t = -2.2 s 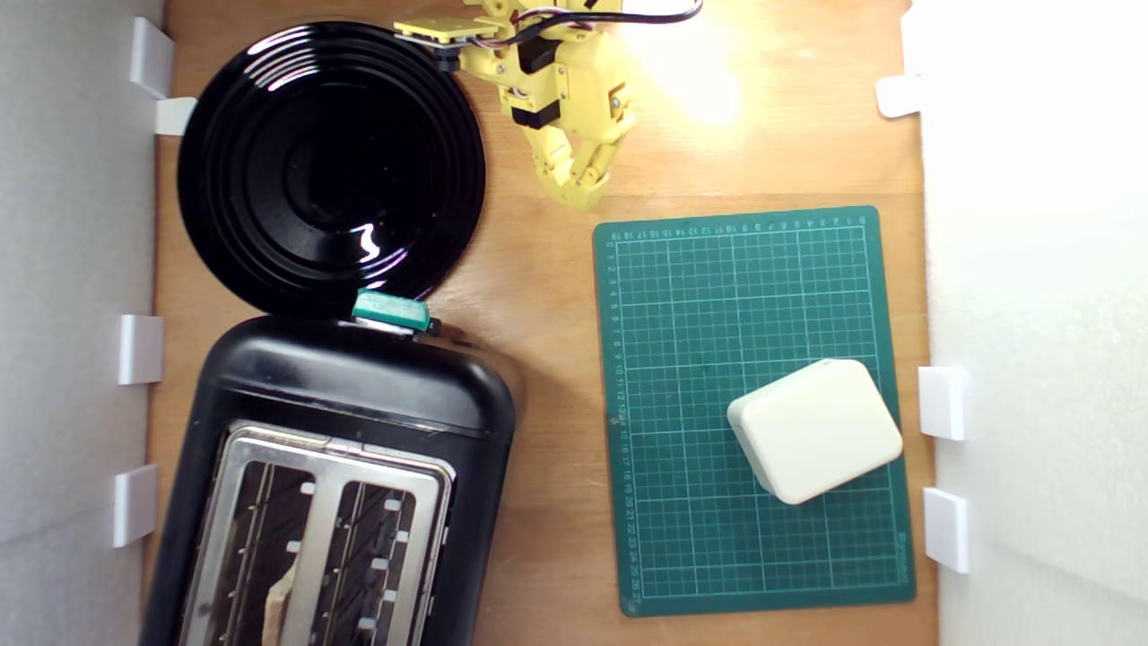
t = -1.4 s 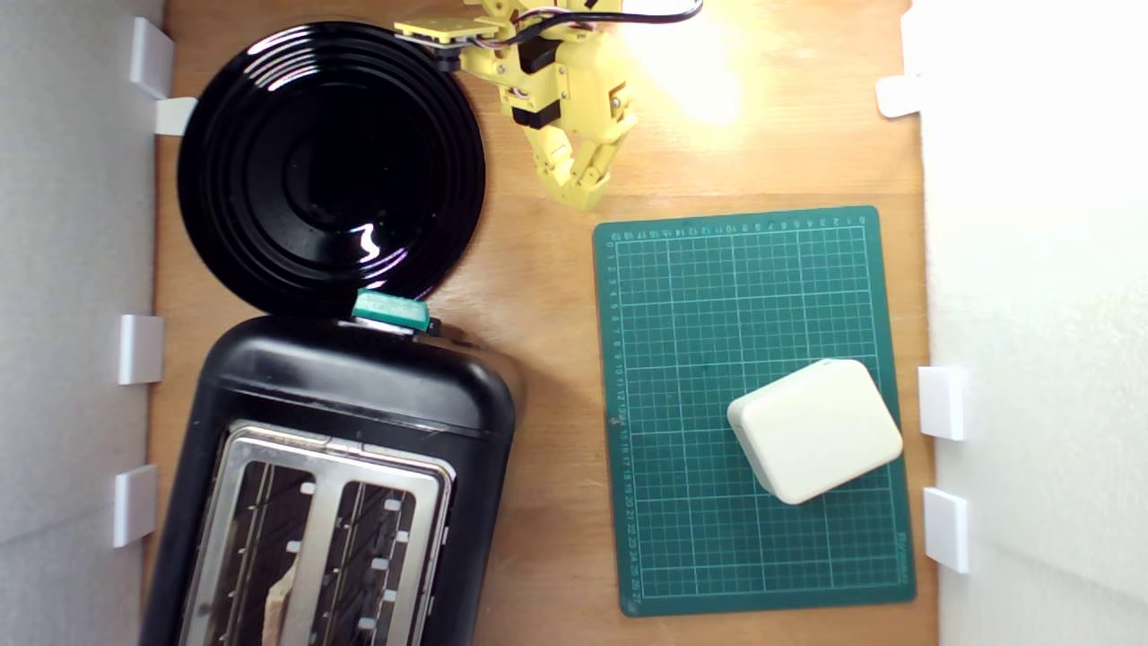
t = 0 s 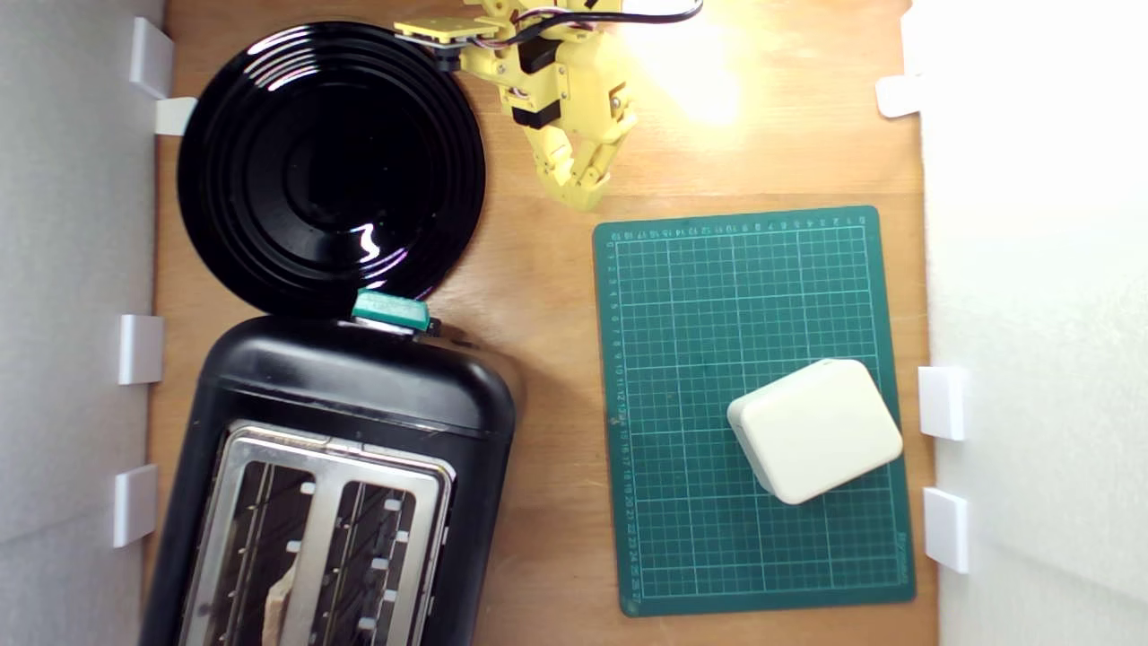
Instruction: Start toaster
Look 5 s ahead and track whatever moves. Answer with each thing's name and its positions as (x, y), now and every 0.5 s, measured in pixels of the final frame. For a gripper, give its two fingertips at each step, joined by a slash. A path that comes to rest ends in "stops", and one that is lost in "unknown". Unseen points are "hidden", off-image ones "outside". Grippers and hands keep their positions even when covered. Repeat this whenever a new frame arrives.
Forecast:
yellow robot gripper: (572, 203)/(585, 206) (574, 202)/(587, 206) (564, 201)/(576, 205) (507, 206)/(520, 210) (424, 223)/(439, 228) (353, 247)/(367, 254) (350, 289)/(364, 296) (389, 314)/(404, 319) (393, 325)/(407, 330) (398, 324)/(413, 329) (404, 323)/(418, 329)

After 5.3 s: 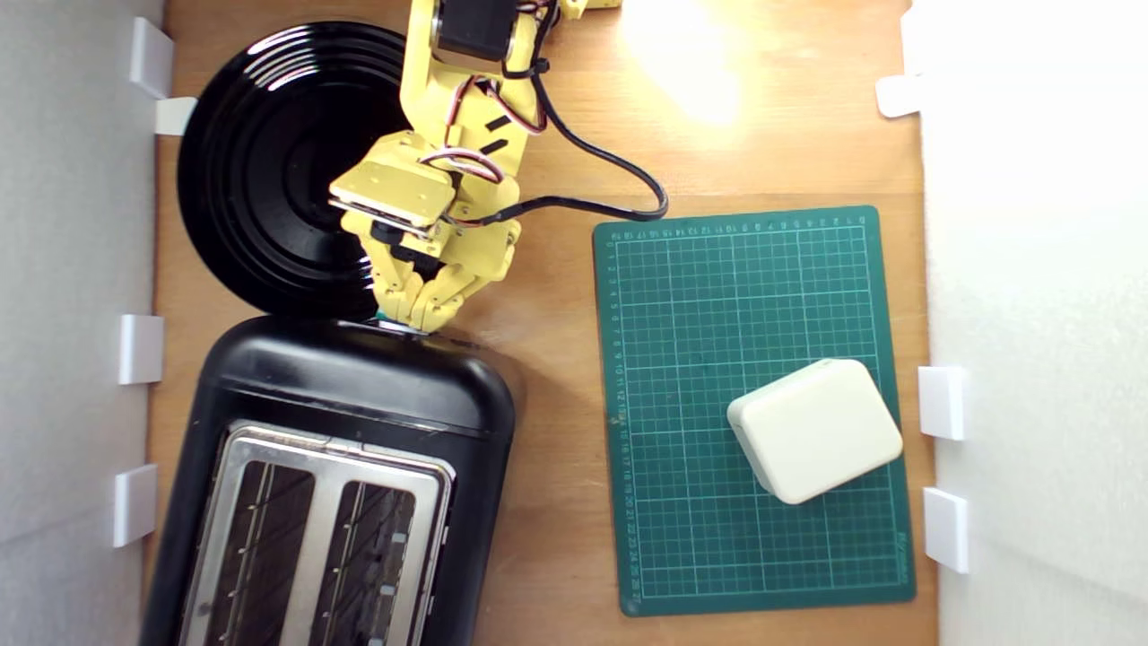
yellow robot gripper: (407, 323)/(422, 328) (407, 323)/(422, 328) (409, 325)/(423, 330) (409, 325)/(423, 330) (409, 327)/(423, 330) (403, 325)/(417, 330) (389, 325)/(404, 330) (416, 276)/(432, 282) (517, 224)/(533, 226) (524, 222)/(538, 226) (527, 222)/(541, 225)

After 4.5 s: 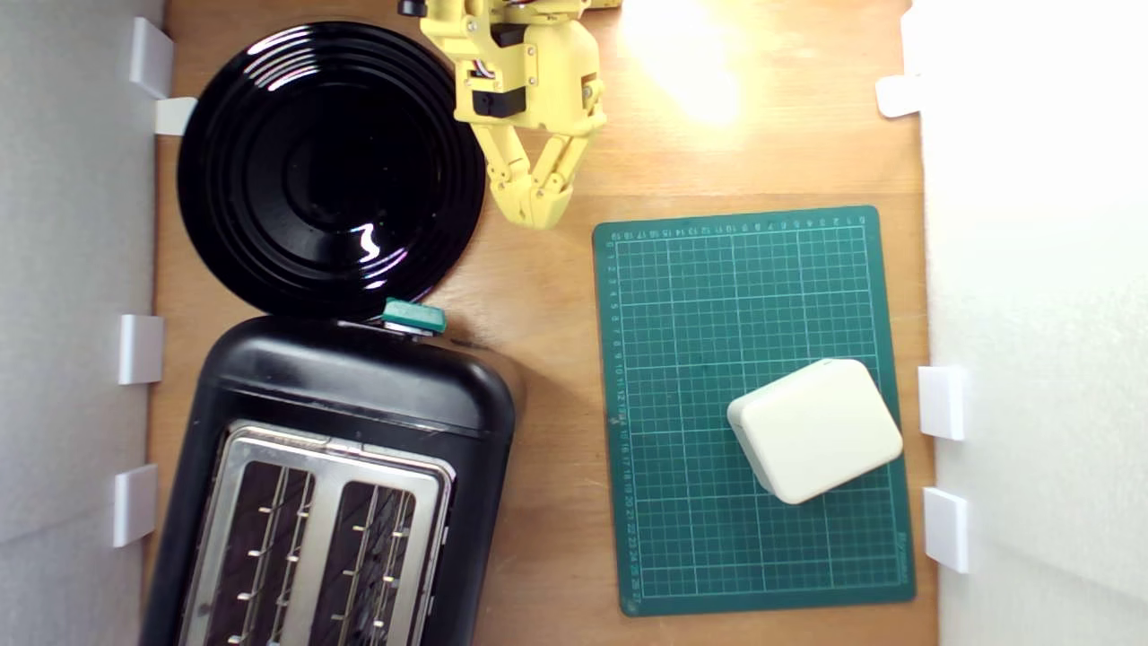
yellow robot gripper: (524, 222)/(538, 226) (527, 222)/(541, 225) (531, 221)/(543, 224) (543, 221)/(555, 223) (566, 217)/(579, 220) (588, 214)/(601, 217) stops

